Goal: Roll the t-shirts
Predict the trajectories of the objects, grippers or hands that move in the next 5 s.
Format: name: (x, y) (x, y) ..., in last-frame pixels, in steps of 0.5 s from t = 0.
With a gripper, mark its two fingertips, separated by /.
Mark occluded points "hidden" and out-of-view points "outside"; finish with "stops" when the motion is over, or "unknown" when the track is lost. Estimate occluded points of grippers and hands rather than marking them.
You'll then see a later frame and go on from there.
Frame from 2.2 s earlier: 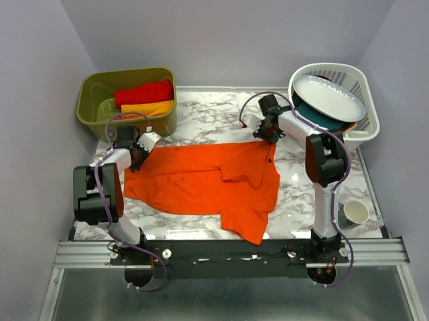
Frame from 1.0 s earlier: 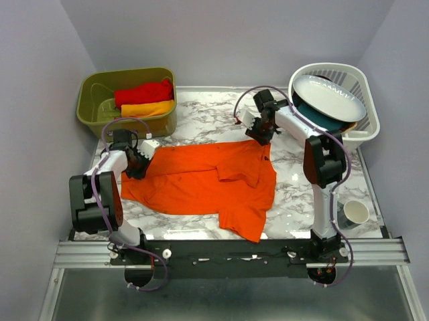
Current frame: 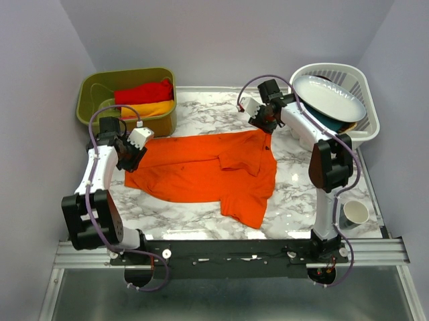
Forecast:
orange t-shirt: (210, 172) (210, 172) (210, 172) (210, 172) (210, 172) (208, 174) (208, 174) (208, 174) (208, 173) (206, 172) (203, 168)
robot's left gripper: (130, 163)/(137, 168) (128, 170)/(135, 173) (129, 174)/(135, 176) (135, 178)/(135, 178) (132, 193)/(132, 193) (129, 203)/(129, 203) (131, 207)/(131, 207) (132, 208)/(132, 208) (132, 207)/(132, 207) (132, 205)/(132, 205) (131, 190)/(131, 190)
robot's right gripper: (265, 132)/(268, 125) (262, 140)/(266, 133) (260, 140)/(264, 133) (260, 140)/(264, 133) (263, 153)/(266, 145) (268, 184)/(266, 174) (269, 222)/(262, 213) (266, 230)/(258, 222) (258, 226)/(258, 226) (265, 203)/(265, 203) (265, 171)/(265, 171)

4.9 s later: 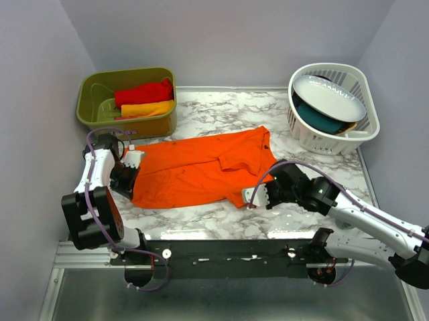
orange t-shirt: (204, 170) (200, 165) (199, 160) stops
robot's left gripper: (132, 197)/(132, 197) (131, 185)/(131, 185) (125, 185)/(125, 185) (121, 178)/(121, 178) (121, 173)/(121, 173) (121, 169)/(121, 169) (119, 166)/(127, 167) (133, 175)/(135, 175) (135, 180)/(136, 180) (135, 178)/(136, 178) (133, 183)/(133, 183)
robot's right gripper: (268, 186)/(268, 186) (263, 157)/(263, 157) (263, 144)/(263, 144) (259, 142)/(259, 142) (258, 136)/(258, 136) (256, 130)/(256, 130) (254, 132)/(253, 126) (265, 132)/(268, 121) (280, 168)/(282, 159) (274, 173)/(276, 164) (276, 171)/(277, 167)

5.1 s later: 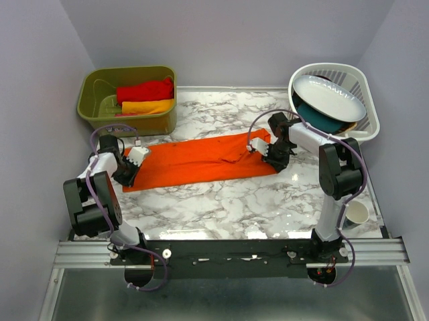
orange t-shirt: (200, 160) (203, 168) (206, 176) stops
robot's left gripper: (132, 185)/(132, 185) (129, 199)/(134, 203) (177, 159)/(182, 172) (229, 159)/(231, 170) (240, 170)/(240, 179) (241, 171)/(241, 175) (233, 165)/(233, 165) (231, 155)/(231, 155) (228, 160)/(228, 160) stops
robot's right gripper: (278, 172)/(279, 169) (287, 184)/(288, 177) (279, 154)/(282, 145) (279, 142)/(286, 134) (288, 137)/(296, 130) (287, 138)/(295, 132) (285, 140)/(293, 133) (283, 144)/(289, 137) (264, 147)/(265, 138) (256, 150)/(255, 141) (254, 151)/(253, 147)

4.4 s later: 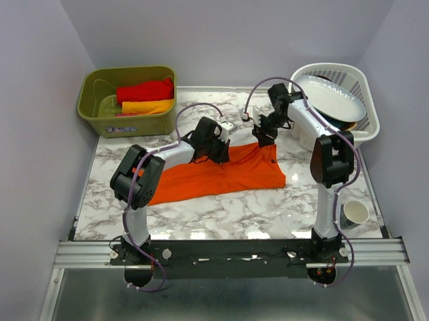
robot's left gripper: (229, 160)/(229, 160) (228, 162)/(228, 162) (227, 163)/(227, 163) (226, 160)/(226, 160) (219, 162)/(222, 164) (199, 153)/(202, 156) (174, 190)/(174, 190) (161, 199)/(161, 199) (156, 192)/(156, 192) (155, 194)/(155, 194) (159, 200)/(159, 200)
robot's right gripper: (259, 147)/(259, 138) (254, 152)/(253, 146) (253, 147)/(253, 147) (248, 144)/(248, 144) (243, 140)/(243, 137) (254, 138)/(256, 130) (257, 164)/(258, 159) (259, 154)/(261, 149) (261, 143)/(264, 137) (261, 153)/(262, 151) (249, 139)/(249, 137)

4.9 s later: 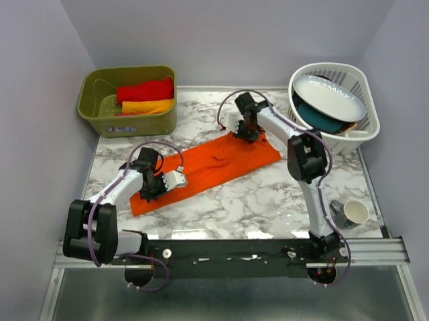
orange t-shirt: (205, 169) (205, 168) (205, 166) (206, 165) (207, 165) (209, 165) (212, 164) (218, 164) (223, 164) stops
robot's left gripper: (157, 199)/(157, 199) (168, 177)/(168, 177) (161, 197)/(161, 197) (172, 205)/(172, 205) (216, 201)/(216, 201) (199, 209)/(199, 209) (225, 215)/(225, 215) (245, 209)/(245, 209) (219, 149)/(228, 166) (191, 192)/(205, 194) (192, 222)/(202, 218)
robot's right gripper: (251, 142)/(251, 141) (247, 125)/(247, 123) (259, 146)/(260, 145) (254, 135)/(255, 134) (245, 115)/(246, 113) (244, 128)/(244, 127) (238, 126)/(238, 125) (233, 119)/(233, 118) (244, 85)/(260, 67) (255, 192)/(268, 184) (257, 225)/(268, 227)

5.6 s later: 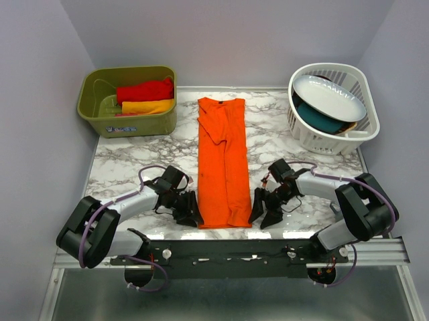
orange t-shirt: (223, 164) (223, 164) (223, 164) (223, 162) (223, 160) (223, 158) (223, 153) stops
robot's left gripper: (197, 225)/(204, 222) (198, 225)/(201, 224) (199, 224)/(199, 224) (205, 216)/(205, 216) (204, 211)/(204, 211) (203, 212)/(203, 212) (200, 199)/(200, 199) (201, 187)/(201, 187) (199, 184)/(200, 183) (195, 177)/(202, 190) (205, 194)/(206, 209)
robot's right gripper: (249, 221)/(261, 226) (247, 221)/(254, 225) (249, 220)/(250, 220) (252, 214)/(252, 214) (253, 212)/(253, 212) (250, 215)/(250, 215) (249, 197)/(249, 197) (247, 188)/(247, 188) (246, 185)/(247, 186) (249, 161)/(259, 162) (258, 165)/(269, 161)

